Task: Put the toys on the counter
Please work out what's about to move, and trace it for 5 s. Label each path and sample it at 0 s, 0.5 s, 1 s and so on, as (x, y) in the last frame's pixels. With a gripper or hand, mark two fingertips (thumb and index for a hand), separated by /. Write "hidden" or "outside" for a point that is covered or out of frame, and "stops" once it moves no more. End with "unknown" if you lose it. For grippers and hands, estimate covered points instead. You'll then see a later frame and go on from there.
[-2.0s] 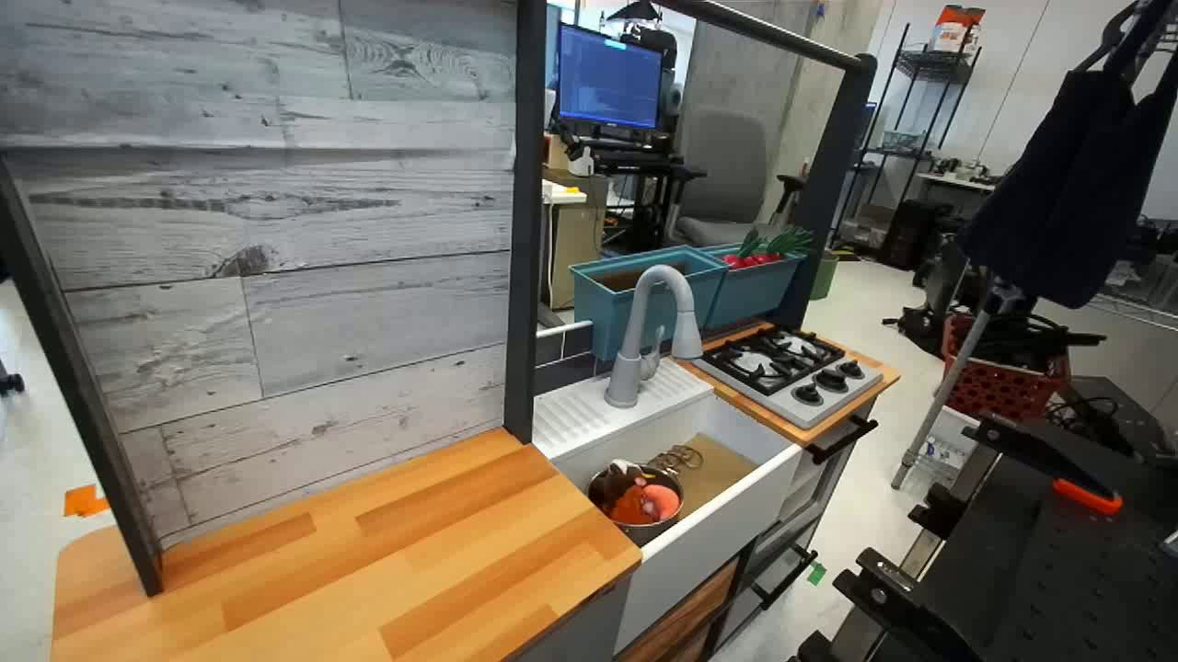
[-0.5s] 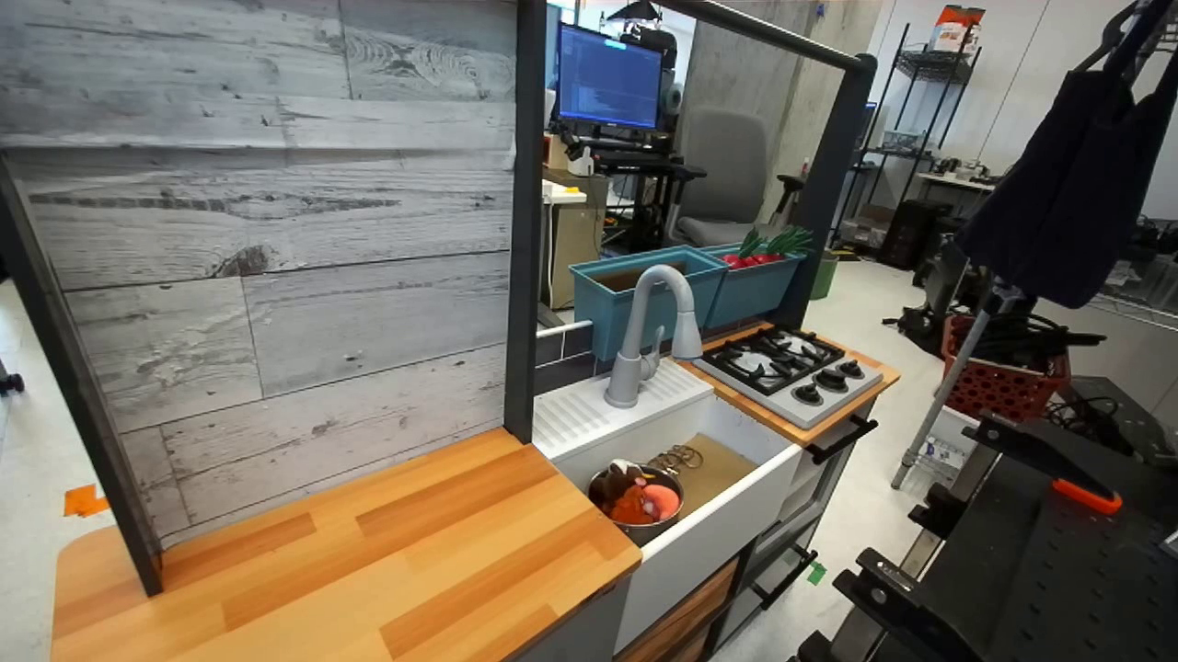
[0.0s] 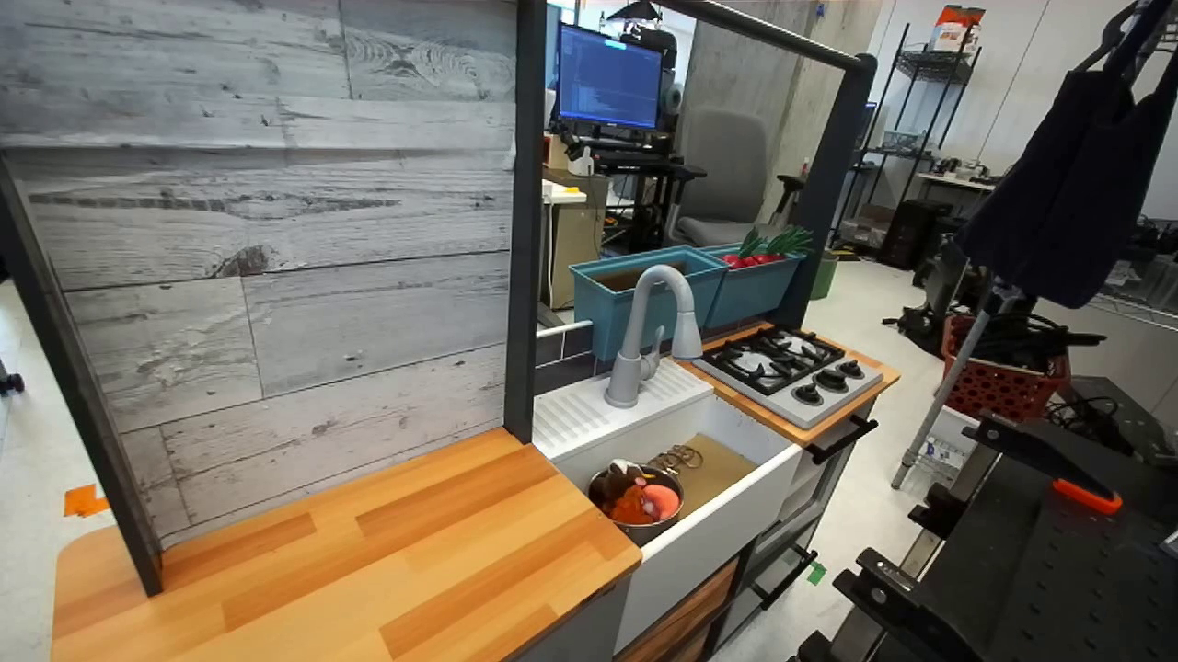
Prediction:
gripper: outside outside outside (961, 174)/(909, 157) (919, 207)/(864, 198) (812, 280)/(742, 280) (725, 370)/(659, 384) (724, 452)/(669, 487) (718, 452)/(664, 487) (677, 489)/(623, 525) (651, 491)/(615, 518)

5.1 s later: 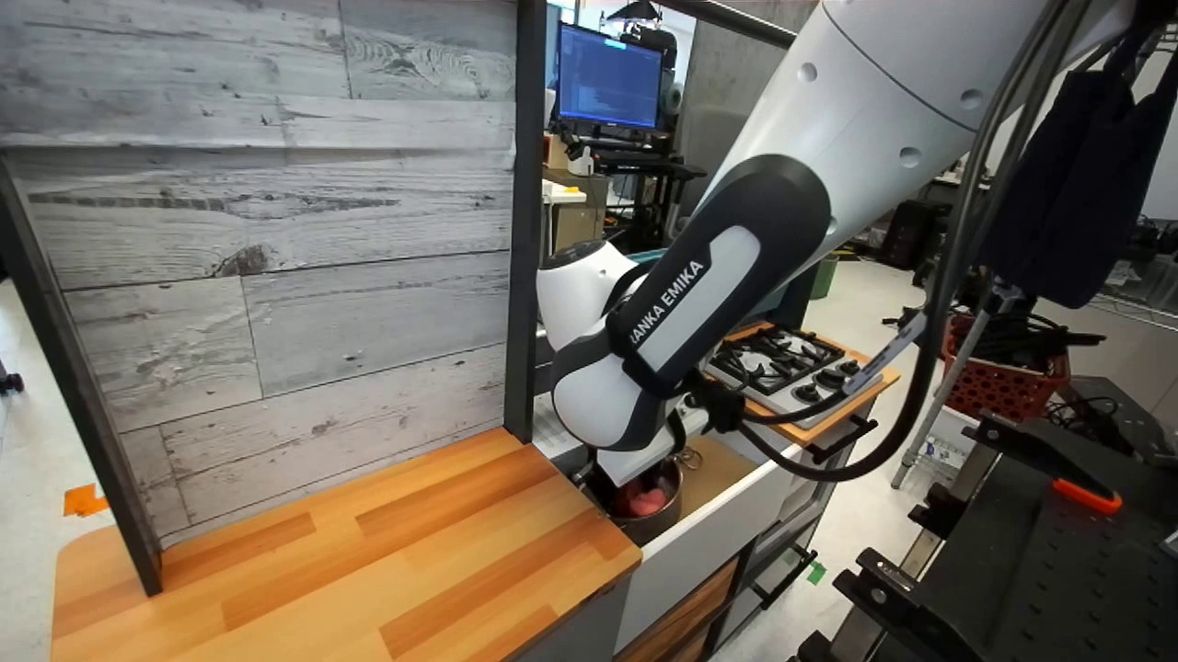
orange-brown teddy bear: (626, 502) hidden hidden (565, 449) (518, 451) (491, 466) (449, 505) (365, 586) stops
dark brown and white plush toy: hidden hidden (609, 474) (587, 479) stops
gripper: (649, 493)/(617, 517) (635, 511)/(629, 516) (644, 514)/(641, 518) (589, 479)/(585, 485) (526, 476)/(521, 483) (497, 488)/(490, 493) (481, 522)/(471, 526) (446, 509)/(384, 538) (534, 482)/(439, 516) (623, 451)/(527, 467) (611, 399)/(513, 424)

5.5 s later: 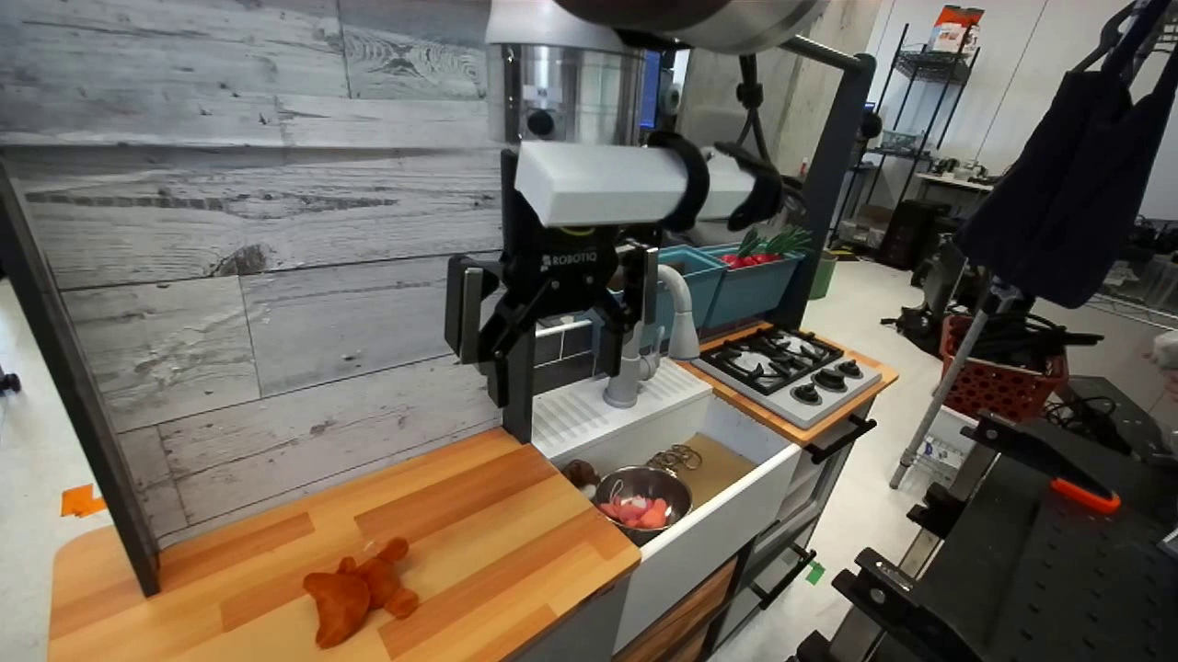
operator's hand: outside (1107, 302)/(1083, 322) (1144, 384)/(1124, 397) (1146, 435)/(1124, 448) (1159, 448)/(1137, 457) (1172, 461)/(1151, 466) outside outside outside outside outside
gripper: (604, 370)/(505, 398) (605, 370)/(506, 398) (613, 399)/(518, 428) (631, 426)/(562, 452) (643, 443)/(580, 469) (630, 449)/(569, 476) (609, 472)/(580, 484) (598, 473)/(596, 474) (625, 479)/(597, 492) (676, 498)/(617, 523) (683, 497)/(622, 520)

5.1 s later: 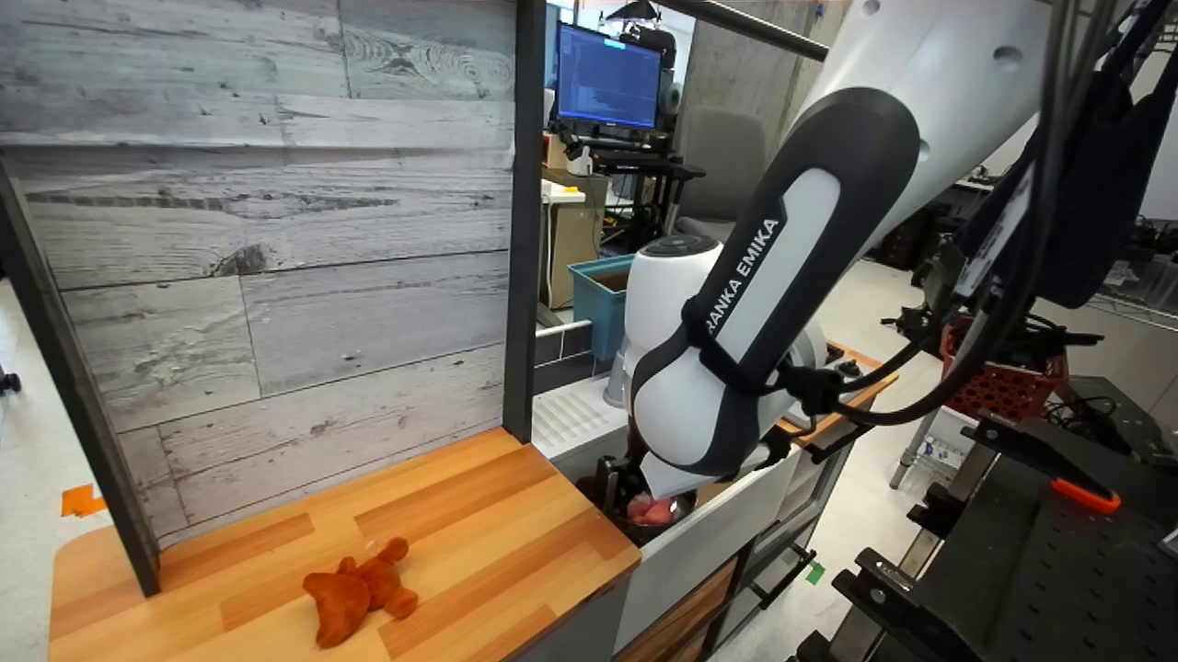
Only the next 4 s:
pink plush toy: (646, 509) (641, 507) (636, 505) (619, 493) (577, 462) (535, 431) (487, 424) (474, 458) (469, 485)
gripper: (684, 497)/(623, 520) (676, 493)/(623, 515) (655, 488)/(615, 506) (626, 496)/(618, 499) (599, 479)/(593, 482) (544, 424)/(537, 428) (474, 398)/(465, 401) (489, 433)/(480, 435) (494, 440)/(438, 454)

